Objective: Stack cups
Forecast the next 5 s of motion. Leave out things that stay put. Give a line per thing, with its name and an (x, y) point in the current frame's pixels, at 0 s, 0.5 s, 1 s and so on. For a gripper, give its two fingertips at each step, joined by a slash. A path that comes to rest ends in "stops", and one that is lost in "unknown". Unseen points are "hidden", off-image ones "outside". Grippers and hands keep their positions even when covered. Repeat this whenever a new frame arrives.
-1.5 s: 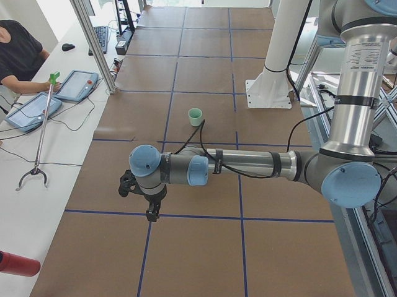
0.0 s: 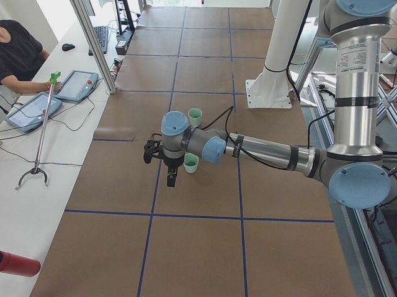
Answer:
light green cup: (191, 163) (191, 163) (191, 163) (191, 163) (191, 163) (190, 153) (189, 134) (189, 103) (189, 100) (189, 103) (190, 105)
robot gripper: (171, 186)/(172, 182) (185, 183)/(186, 178) (186, 179)/(186, 175) (187, 176)/(187, 172) (188, 172)/(189, 169) (189, 160)/(189, 157) (190, 139)/(190, 136) (190, 107)/(190, 104) (191, 103)/(190, 100) (191, 106)/(191, 103) (192, 108)/(191, 105)

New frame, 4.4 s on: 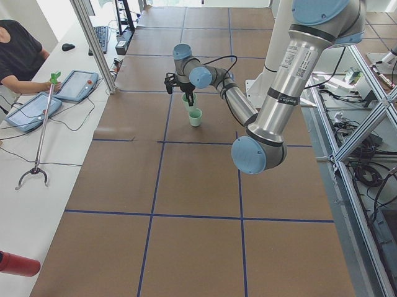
light green cup: (189, 102) (190, 104) (191, 107) (192, 109) (194, 113) stops
robot gripper: (191, 106)/(190, 103) (192, 108)/(191, 105) (193, 110)/(192, 107) (193, 112)/(193, 109) (193, 113)/(193, 109) (188, 125)/(188, 121) (179, 150)/(180, 146) (169, 175)/(171, 171) (172, 202)/(174, 197) (175, 214)/(176, 209) (177, 221)/(179, 216)

